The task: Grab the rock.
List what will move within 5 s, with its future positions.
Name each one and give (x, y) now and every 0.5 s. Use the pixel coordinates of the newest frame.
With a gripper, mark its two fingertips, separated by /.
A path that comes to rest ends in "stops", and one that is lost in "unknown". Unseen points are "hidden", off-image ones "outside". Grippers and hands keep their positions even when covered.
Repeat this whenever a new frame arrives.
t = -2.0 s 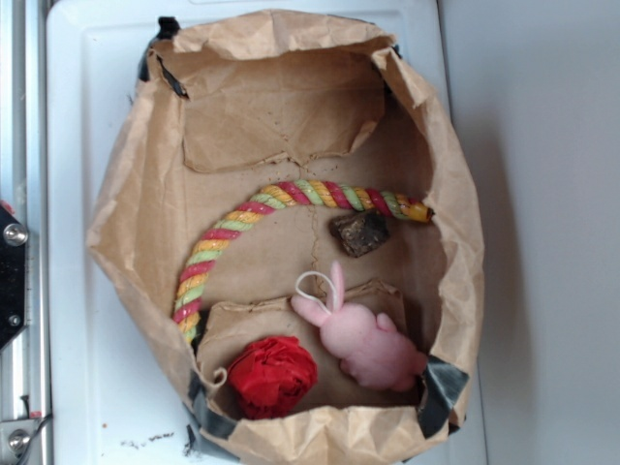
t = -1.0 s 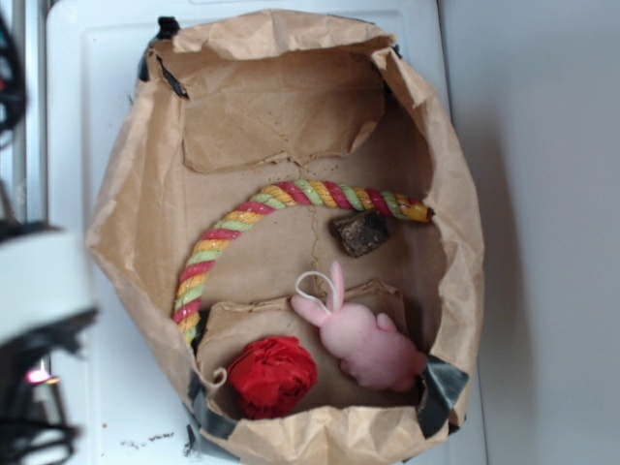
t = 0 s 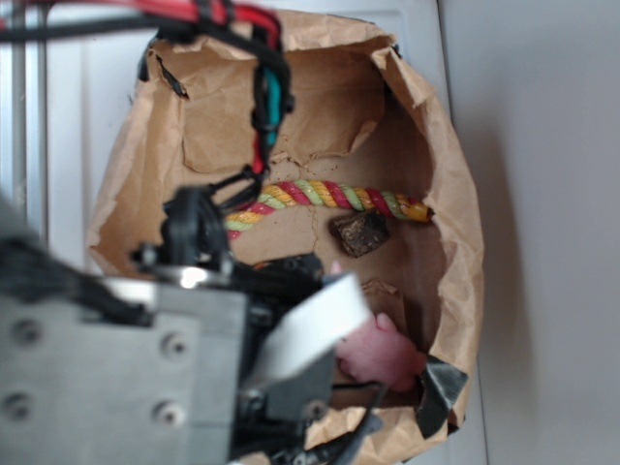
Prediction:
black robot gripper: (218, 295)/(208, 412) (217, 291)/(207, 407) (215, 286)/(205, 402) (244, 258)/(236, 370) (325, 218)/(320, 329) (351, 202)/(344, 309) (426, 242)/(412, 344) (326, 207)/(313, 306) (334, 189)/(327, 289) (358, 193)/(349, 286) (368, 196)/(356, 283)

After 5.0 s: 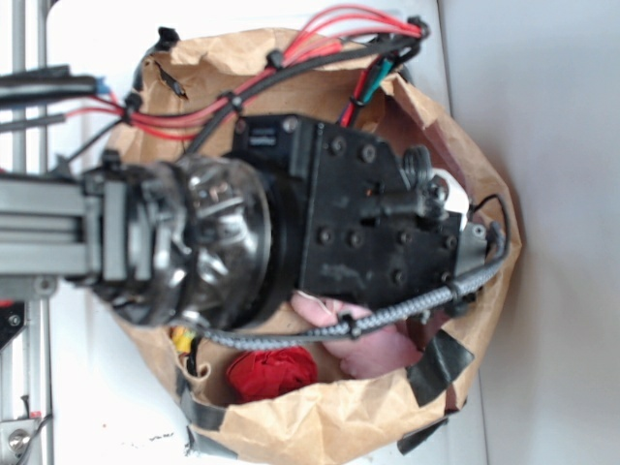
black robot gripper: (368, 196)/(356, 283) (371, 201)/(355, 280) (372, 215)/(354, 274) (367, 224)/(354, 266) (363, 223)/(354, 264) (378, 203)/(374, 245) (356, 150)/(355, 213) (357, 138)/(355, 230) (361, 150)/(359, 246) (363, 165)/(361, 259) (367, 184)/(362, 270)

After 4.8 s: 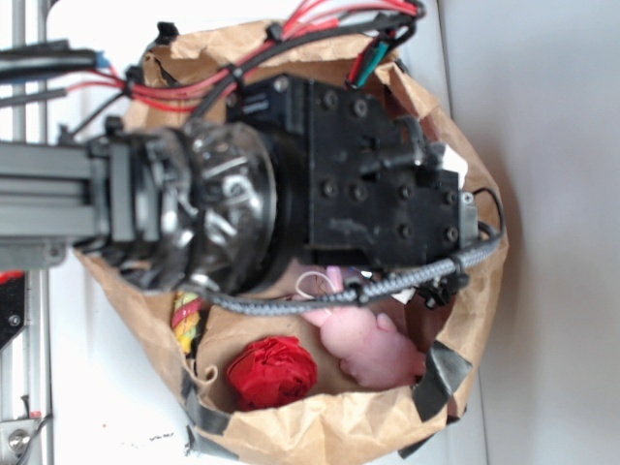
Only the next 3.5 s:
black robot gripper: (366, 182)/(361, 270) (368, 188)/(362, 271) (367, 197)/(358, 276) (366, 206)/(354, 280) (367, 220)/(355, 274) (370, 226)/(358, 271) (369, 225)/(357, 269) (366, 231)/(357, 275)

